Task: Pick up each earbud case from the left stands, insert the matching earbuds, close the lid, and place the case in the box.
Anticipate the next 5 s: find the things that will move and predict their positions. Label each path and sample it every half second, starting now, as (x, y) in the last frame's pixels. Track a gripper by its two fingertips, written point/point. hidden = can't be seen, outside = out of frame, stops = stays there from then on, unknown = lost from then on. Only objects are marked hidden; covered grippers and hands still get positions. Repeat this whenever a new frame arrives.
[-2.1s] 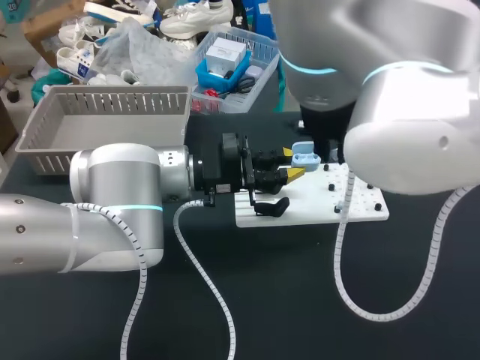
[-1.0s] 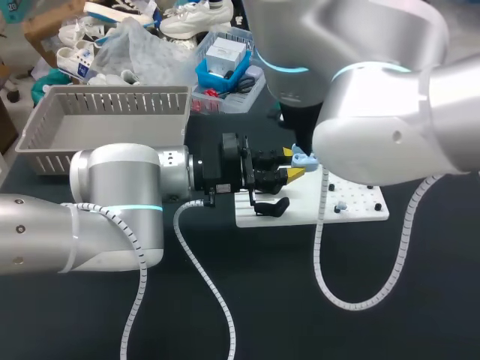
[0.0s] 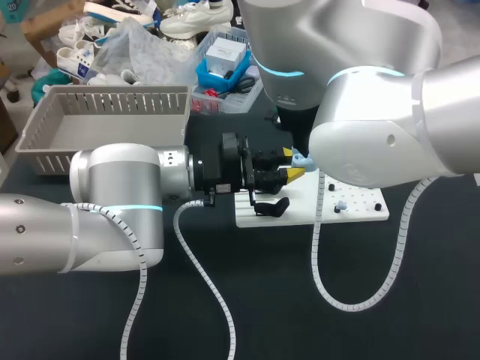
robot's right gripper: (312, 155)/(320, 157) (315, 156)/(323, 158) (314, 157)/(322, 159) (313, 158)/(321, 160) (312, 160)/(319, 162) (308, 159)/(322, 163) (309, 161)/(324, 165) (316, 187)/(334, 189) (336, 209)/(355, 212) (343, 219)/(358, 223) (343, 214)/(361, 220)

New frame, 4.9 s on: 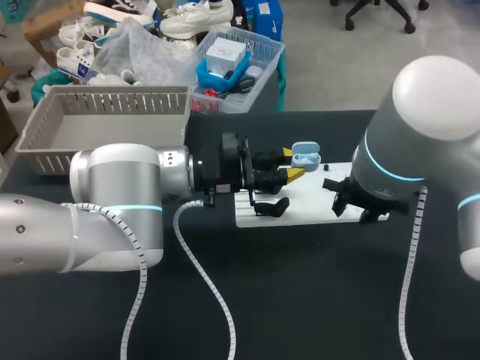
robot's right gripper: (343, 214)/(361, 220) (340, 213)/(358, 219) (339, 210)/(355, 216) (338, 209)/(351, 215) (338, 208)/(349, 212) (338, 208)/(345, 211) (338, 208)/(345, 211) (339, 210)/(346, 212) (335, 221)/(342, 221) (326, 218)/(333, 216) (309, 191)/(316, 189)

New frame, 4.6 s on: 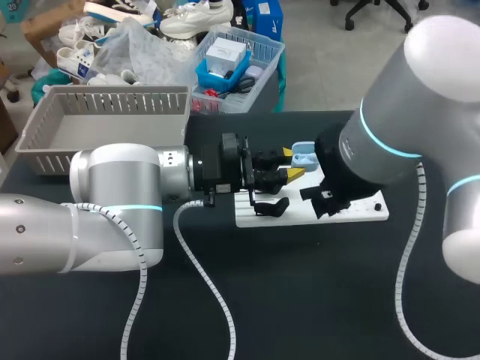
robot's right gripper: (322, 214)/(329, 213) (309, 185)/(316, 183) (305, 164)/(312, 162) (300, 152)/(307, 150) (300, 153)/(307, 151) (299, 153)/(306, 152) (299, 153)/(305, 151) (298, 153)/(304, 151) (299, 157)/(306, 156) stops

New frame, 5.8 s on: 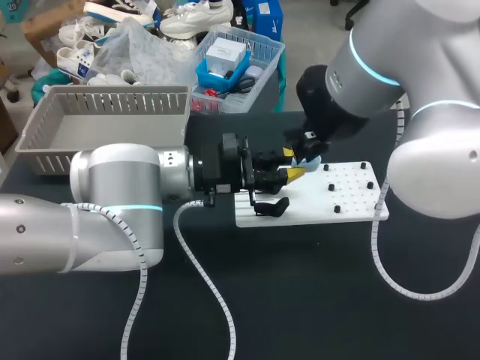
robot's right gripper: (300, 159)/(306, 158) (300, 158)/(306, 157) (299, 159)/(308, 157) (299, 159)/(309, 157) (299, 157)/(311, 154) (306, 140)/(318, 137) (314, 129)/(327, 127) (308, 134)/(319, 133) (305, 138)/(317, 136) (307, 141)/(319, 140) (309, 144)/(322, 143)

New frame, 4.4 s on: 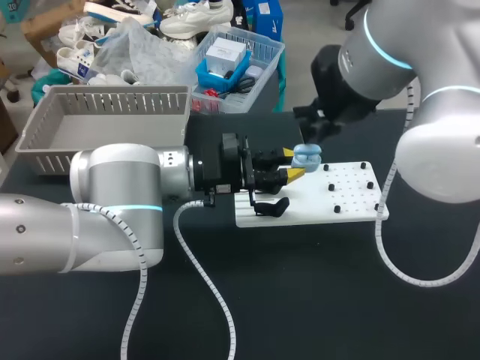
light blue earbud case: (307, 157) (306, 160) (301, 160) (290, 154) (252, 130) (214, 118) (191, 114) (173, 115) (157, 118) (151, 115) (148, 114)
robot's left gripper: (302, 159)/(304, 170) (302, 158)/(304, 170) (302, 158)/(304, 170) (286, 155)/(289, 166) (246, 127)/(250, 138) (208, 116)/(213, 126) (185, 114)/(190, 123) (164, 115)/(170, 124) (151, 117)/(157, 126) (145, 115)/(151, 122) (142, 115)/(148, 122)
robot's right gripper: (307, 140)/(319, 138) (309, 144)/(321, 143) (317, 155)/(330, 153) (328, 176)/(341, 173) (335, 184)/(348, 180) (337, 187)/(350, 183) (346, 187)/(359, 184) (346, 185)/(358, 182) (345, 183)/(357, 182) (338, 183)/(351, 181) (336, 185)/(349, 184)

